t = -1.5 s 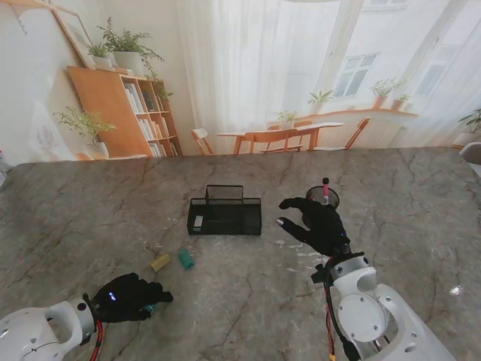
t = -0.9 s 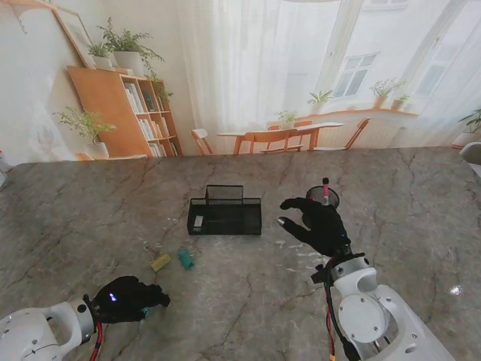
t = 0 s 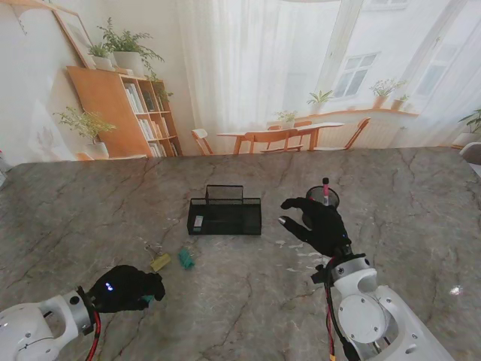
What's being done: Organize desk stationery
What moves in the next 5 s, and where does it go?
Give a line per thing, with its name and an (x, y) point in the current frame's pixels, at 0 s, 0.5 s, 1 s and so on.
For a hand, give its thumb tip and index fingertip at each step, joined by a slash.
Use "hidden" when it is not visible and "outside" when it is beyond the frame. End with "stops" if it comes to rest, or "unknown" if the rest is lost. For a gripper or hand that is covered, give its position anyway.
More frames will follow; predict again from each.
teal binder clip: (147, 298) (169, 259) (190, 221) (209, 200) (221, 189) (225, 188) (227, 192) (231, 200) stops
left robot hand: (147, 305)/(159, 299) (168, 267)/(181, 255) (190, 228)/(202, 212) (209, 208)/(220, 197) (221, 198)/(233, 192) (224, 197)/(236, 191) (222, 199)/(240, 193) (225, 203)/(247, 177) (209, 222)/(230, 185) (200, 261)/(219, 227) (197, 286)/(216, 256)
right robot hand: (280, 219)/(282, 207) (282, 217)/(284, 205) (284, 216)/(286, 204) (288, 215)/(289, 202) (290, 213)/(292, 201) (291, 211)/(293, 201) (293, 210)/(296, 201) (294, 210)/(296, 201) (293, 210)/(295, 201) (288, 210)/(290, 202) (290, 209)/(291, 202)

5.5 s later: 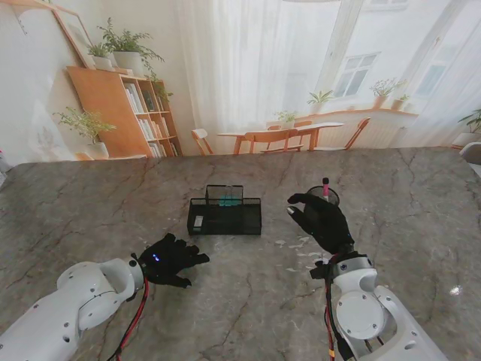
teal binder clip: hidden (186, 258) (190, 262) (192, 265) (195, 262) (201, 239) (211, 206) (217, 192) (221, 189) (222, 193) (221, 196)
left robot hand: (190, 285)/(209, 259) (186, 279)/(207, 259) (188, 270)/(202, 263) (189, 270)/(201, 267) (192, 267)/(204, 264) (197, 243)/(210, 241) (207, 208)/(219, 206) (213, 194)/(225, 192) (218, 191)/(229, 189) (220, 199)/(236, 193) (224, 209)/(240, 192)
right robot hand: (288, 208)/(289, 201) (286, 208)/(287, 202) (291, 206)/(292, 200) (294, 206)/(295, 200) (296, 207)/(296, 199) (296, 206)/(297, 199) (297, 207)/(298, 199) stops

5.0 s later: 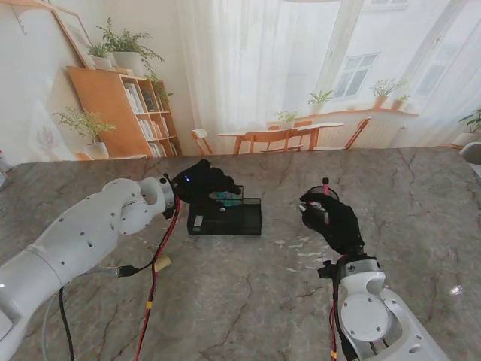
left robot hand: (224, 209)/(240, 192) (224, 216)/(241, 193) (227, 227)/(246, 203) (224, 214)/(240, 184) (198, 212)/(209, 178) (170, 229)/(174, 195) (161, 248)/(161, 214) (158, 271)/(162, 236) (153, 285)/(167, 250) (151, 279)/(169, 254) (153, 274)/(169, 253)
right robot hand: (301, 206)/(301, 199) (301, 206)/(301, 199) (301, 205)/(301, 199) (300, 205)/(300, 199) (296, 207)/(296, 200) (288, 210)/(288, 203) (282, 213)/(283, 207) (278, 217)/(279, 210) stops

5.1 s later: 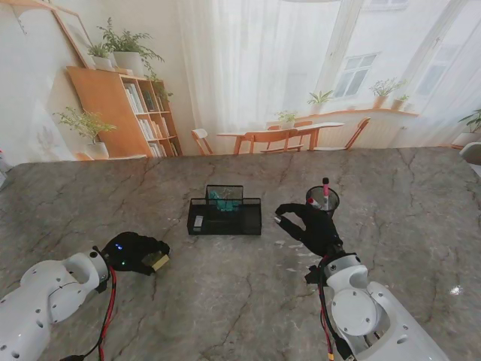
yellow binder clip: (159, 260) (156, 259) (153, 262) (153, 253) (182, 227) (209, 209) (226, 201) (231, 191) stops
left robot hand: (153, 273)/(168, 253) (153, 273)/(164, 251) (150, 276)/(159, 253) (152, 267)/(160, 243) (179, 241)/(191, 217) (205, 223)/(221, 202) (219, 212)/(237, 193) (224, 201)/(242, 185) (223, 199)/(241, 183) (222, 197)/(242, 186) (224, 194)/(244, 187)
right robot hand: (275, 218)/(277, 212) (276, 218)/(277, 212) (276, 217)/(278, 212) (277, 217)/(278, 212) (280, 215)/(281, 210) (286, 213)/(288, 207) (292, 211)/(292, 206) (294, 210)/(294, 205) stops

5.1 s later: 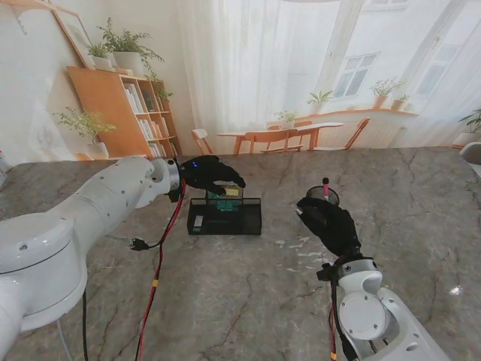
teal binder clip: (227, 205) (227, 206) (227, 206) (227, 206) (227, 206) (227, 206) (227, 206) (227, 206) (222, 210) (198, 218) (170, 229)
teal binder clip: (216, 199) (216, 199) (216, 199) (216, 199) (216, 199) (216, 199) (216, 199) (215, 199) (211, 201) (187, 210) (157, 221)
yellow binder clip: (232, 190) (233, 195) (233, 195) (233, 195) (233, 195) (233, 195) (233, 195) (232, 194) (226, 196) (201, 205) (171, 216)
black mesh desk organizer: (224, 213) (224, 213) (224, 213) (224, 213) (224, 213) (224, 213) (224, 213) (224, 213) (218, 216) (194, 225) (166, 237)
left robot hand: (225, 193)/(244, 187) (226, 199)/(247, 174) (231, 199)/(251, 171) (236, 193)/(246, 160) (235, 196)/(235, 162) (227, 202)/(231, 171) (232, 204)/(234, 171) (227, 208)/(228, 184) (221, 212)/(220, 191) (196, 222)/(197, 199) (166, 233)/(166, 209)

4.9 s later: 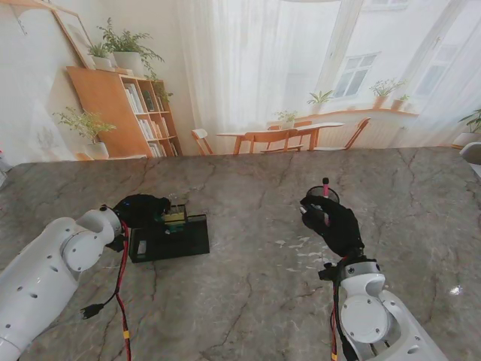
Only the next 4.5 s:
teal binder clip: (173, 228) (156, 235) (147, 239) (143, 239) stops
teal binder clip: (160, 220) (143, 227) (133, 230) (129, 229) (127, 228) (126, 228) (126, 228) (126, 228) (126, 228) hidden
yellow binder clip: (174, 214) (157, 222) (148, 225) (144, 227) (141, 227) stops
black mesh desk organizer: (169, 235) (152, 243) (144, 246) (140, 246) stops
left robot hand: (168, 232)/(168, 208) (151, 239)/(152, 214) (142, 243)/(143, 218) (137, 244)/(144, 215) (133, 243)/(143, 213) (134, 241)/(143, 211) (137, 240)/(145, 207) (138, 233)/(141, 196) (135, 214)/(135, 171) (185, 214)/(189, 169)

